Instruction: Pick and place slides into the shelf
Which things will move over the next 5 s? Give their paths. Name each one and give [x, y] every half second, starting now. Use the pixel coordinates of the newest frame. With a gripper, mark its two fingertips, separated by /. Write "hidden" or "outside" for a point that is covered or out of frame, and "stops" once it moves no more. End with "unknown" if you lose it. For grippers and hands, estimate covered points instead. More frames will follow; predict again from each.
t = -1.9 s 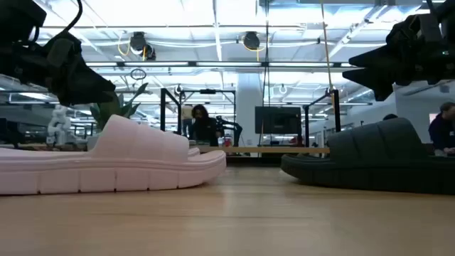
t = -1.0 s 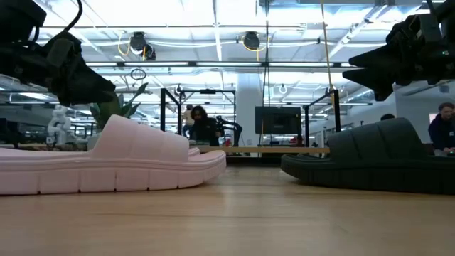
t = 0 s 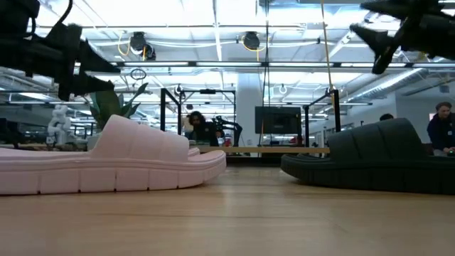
pink slide sandal: [98, 155] [98, 155] [98, 155] [98, 155] [98, 155] [99, 155] [111, 134] [168, 28] [191, 68] [207, 102] [200, 112]
robot's left gripper: [116, 87]/[122, 72] [119, 53]/[116, 25] outside [98, 47]/[67, 8] [118, 108]/[82, 122] [135, 129]/[119, 140] [127, 133]/[126, 133] [181, 28]/[181, 28] [217, 72]/[217, 72] [208, 93]/[208, 93] [200, 103]/[200, 103]
robot's right gripper: [358, 14]/[350, 32] outside outside outside outside outside outside outside outside outside outside

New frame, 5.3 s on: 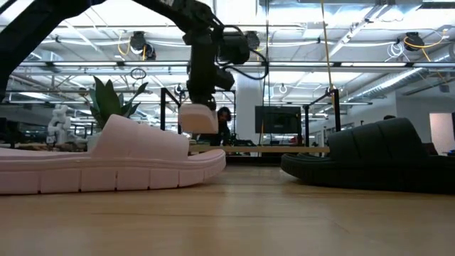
pink slide sandal: [198, 119] [186, 133] [192, 134] stops
robot's left gripper: [198, 111]/[198, 111] [188, 125]/[188, 125] [195, 127]/[195, 127] [195, 129]/[195, 131] [195, 128]/[195, 133] [197, 122]/[197, 130] [196, 99]/[196, 106] [174, 48]/[157, 43] [128, 72]/[93, 84] [130, 109]/[96, 127] [156, 122]/[135, 138]

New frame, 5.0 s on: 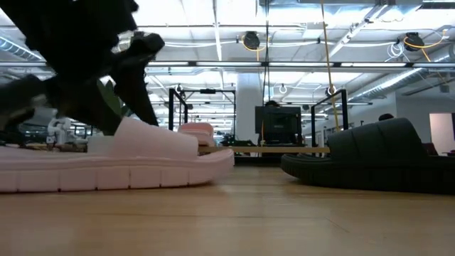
pink slide sandal: [117, 160] [118, 121] [206, 32] [243, 70] [244, 106] [236, 123] [232, 132] stops
robot's left gripper: [155, 127]/[136, 142] [174, 107]/[173, 107] [224, 4]/[224, 4] [239, 71]/[239, 71] [229, 103]/[229, 103] [227, 118]/[227, 118] [223, 127]/[223, 127] [222, 128]/[223, 130] [222, 129]/[224, 132] stops

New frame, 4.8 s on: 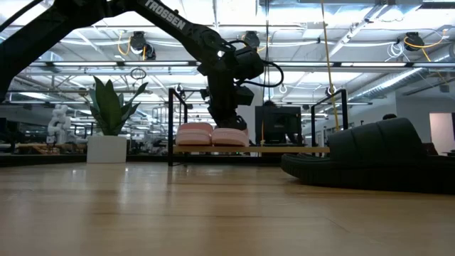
black slide sandal: hidden hidden hidden hidden hidden hidden hidden hidden [368, 144] [352, 155] [352, 155]
robot's left gripper: [224, 132]/[226, 135] [222, 128]/[226, 134] [225, 118]/[230, 125] [218, 71]/[222, 76] outside stops
robot's right gripper: outside outside outside outside outside [421, 60]/[391, 64] [414, 108]/[384, 102] [384, 119]/[360, 110] [361, 125]/[349, 119] [323, 56]/[323, 56] [371, 85]/[362, 84]

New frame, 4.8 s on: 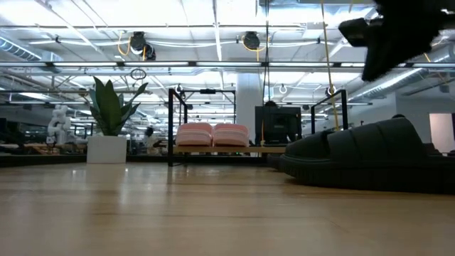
black slide sandal: [352, 155] [352, 155] [347, 155] [342, 155] [338, 132] [334, 93] [323, 72] [307, 87] [303, 109] [309, 121] [316, 126]
robot's left gripper: outside outside outside outside outside outside outside outside [162, 6]/[166, 4] stops
robot's right gripper: [365, 74]/[363, 74] [361, 109]/[342, 105] [337, 135]/[321, 128] [313, 130]/[312, 129] [313, 122]/[313, 122] [315, 89]/[315, 89] [307, 45]/[307, 45] [297, 63]/[297, 63] [294, 95]/[294, 95] [305, 101]/[305, 101] [309, 108]/[309, 108]

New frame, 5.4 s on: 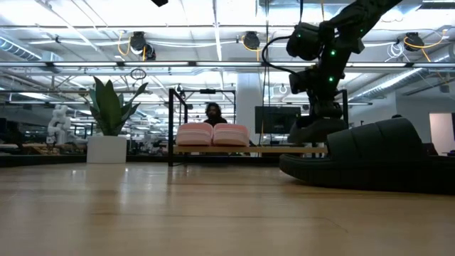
black slide sandal: [380, 161] [380, 161] [380, 161] [380, 161] [380, 161] [380, 161] [380, 161] [380, 161] [380, 161] [373, 160] [364, 159]
robot's right gripper: [312, 110]/[312, 110] [311, 111]/[311, 111] [313, 114]/[313, 114] [318, 122]/[318, 120] [319, 125]/[317, 118] [315, 118]/[311, 109] [314, 78]/[310, 67] [419, 28]/[386, 32] [427, 104]/[390, 98] [390, 140]/[361, 128] [346, 140]/[345, 139]

